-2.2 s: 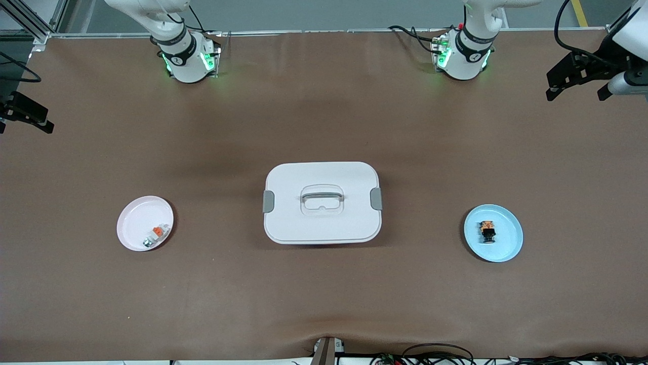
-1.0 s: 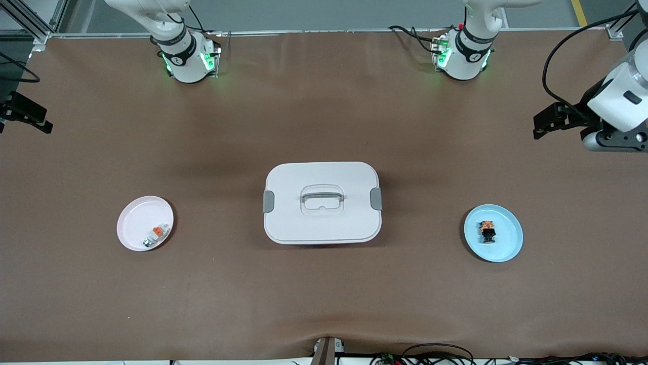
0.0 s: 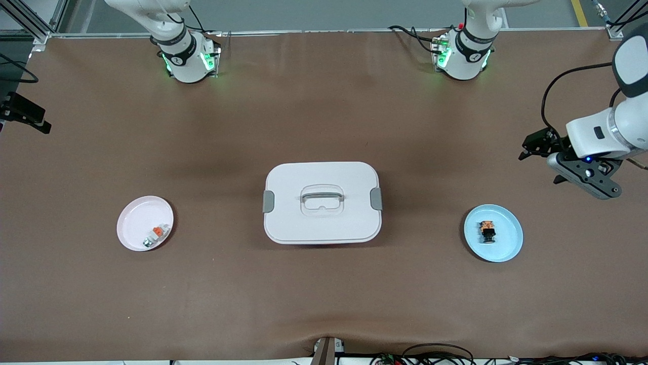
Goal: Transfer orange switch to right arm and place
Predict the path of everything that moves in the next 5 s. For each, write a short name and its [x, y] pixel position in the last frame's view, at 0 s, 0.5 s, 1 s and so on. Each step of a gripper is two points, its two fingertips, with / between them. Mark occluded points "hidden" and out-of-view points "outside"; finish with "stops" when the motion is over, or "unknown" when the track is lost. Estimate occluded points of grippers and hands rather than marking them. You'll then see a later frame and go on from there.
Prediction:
robot's left gripper: [521, 158]/[554, 179] [510, 180]/[535, 207] [500, 199]/[513, 228] [497, 207]/[504, 236] [483, 214]/[485, 242] [479, 221]/[481, 249] [485, 228]/[489, 257] [485, 237]/[490, 265] [487, 239]/[492, 267] [490, 239]/[496, 267] [492, 239]/[499, 267]

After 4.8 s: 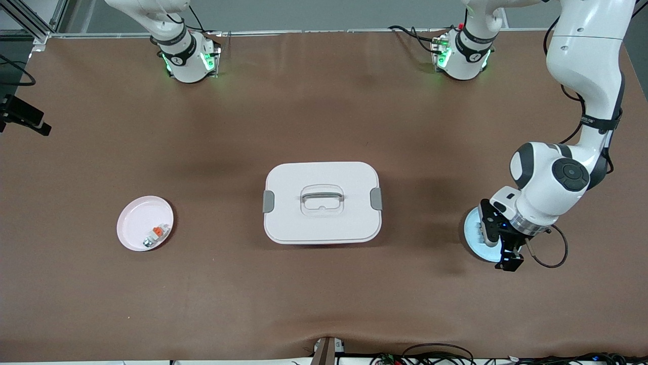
robot's left gripper: [492, 239]/[499, 267] [492, 239]/[499, 267] [487, 238]/[492, 265] [488, 235]/[491, 262] [491, 222]/[491, 249] [491, 216]/[492, 243] [489, 215]/[491, 242] [490, 216]/[492, 243] [487, 216]/[490, 243] [487, 219]/[489, 245] [486, 224]/[488, 245]

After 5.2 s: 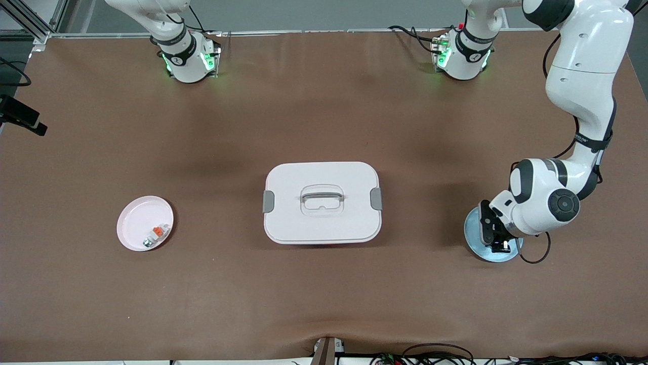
orange and black switch: hidden [490, 231] [484, 221] [447, 203] [389, 174] [325, 147] [289, 149] [255, 150] [256, 153] [257, 156] [258, 159]
robot's left gripper: [486, 225]/[488, 245] [489, 226]/[492, 248] [480, 214]/[484, 238] [442, 199]/[453, 222] [388, 168]/[403, 188] [317, 140]/[337, 155] [283, 135]/[305, 145] [249, 151]/[268, 145] [253, 181]/[261, 161] [257, 184]/[257, 159] [256, 171]/[257, 146]
robot's right gripper: [1, 127]/[43, 131] [0, 127]/[42, 131] [0, 127]/[43, 131] [0, 127]/[43, 131] [1, 123]/[44, 126] [2, 117]/[42, 118] [5, 118]/[45, 120] [9, 124]/[47, 125] [24, 135]/[53, 135] [87, 156]/[109, 151] [144, 164]/[167, 157]

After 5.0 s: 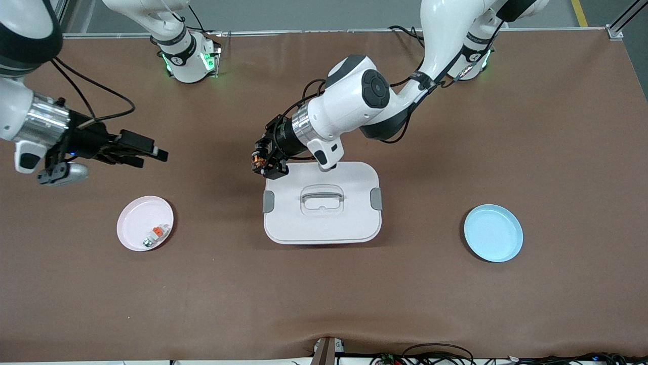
orange and black switch: [258, 159] [258, 159] [258, 160] [257, 160] [258, 162] [260, 166] [260, 166] [260, 166] [260, 166] [249, 170] [225, 178]
robot's left gripper: [256, 171]/[257, 146] [258, 171]/[258, 147] [258, 172]/[258, 147] [255, 172]/[255, 147] [255, 173]/[255, 148] [259, 178]/[258, 152] [259, 177]/[258, 152] [258, 177]/[258, 151] [259, 176]/[258, 151] [262, 180]/[262, 146] [276, 188]/[276, 153]
robot's right gripper: [143, 164]/[166, 158] [187, 160]/[209, 152] [215, 154]/[237, 144] [237, 159]/[261, 150] [244, 162]/[268, 154] [247, 162]/[270, 155] [254, 170]/[275, 165] [265, 168]/[275, 166] [266, 168]/[275, 166] [268, 166]/[277, 165] [254, 171]/[264, 167]

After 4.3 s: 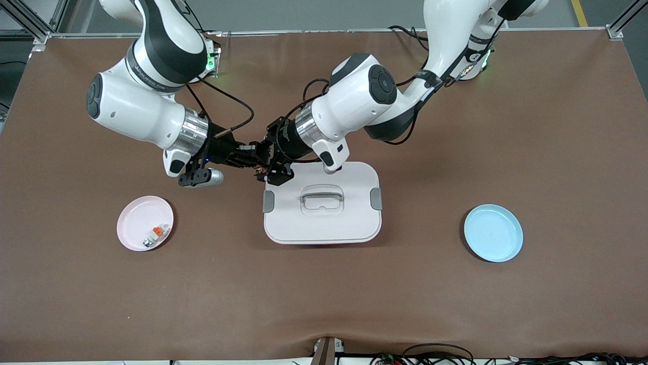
orange and black switch: [260, 166] [236, 174] [212, 183] [183, 192] [146, 202] [126, 208] [127, 212] [136, 215] stops
robot's left gripper: [259, 178]/[259, 149] [268, 182]/[267, 148] [290, 193]/[293, 160] [334, 199]/[348, 170] [385, 217]/[407, 195] [426, 226]/[453, 207] [505, 212]/[540, 198] [554, 172]/[599, 165] [552, 141]/[596, 135] stops
robot's right gripper: [267, 167]/[276, 166] [266, 167]/[275, 166] [229, 178]/[239, 172] [170, 201]/[178, 191] [141, 208]/[147, 197] [116, 216]/[120, 205] [126, 220]/[129, 209] [134, 222]/[136, 212] stops

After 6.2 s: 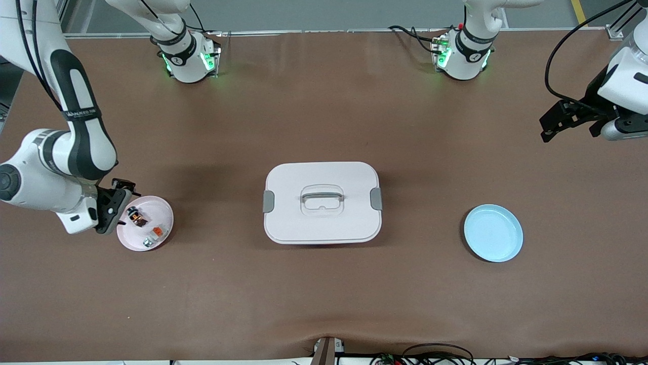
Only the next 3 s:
robot's right gripper: [121, 221]/[136, 195] [90, 209]/[114, 187] [44, 193]/[76, 176] [10, 172]/[49, 169] [4, 163]/[44, 168] outside/[32, 149] outside/[32, 141]

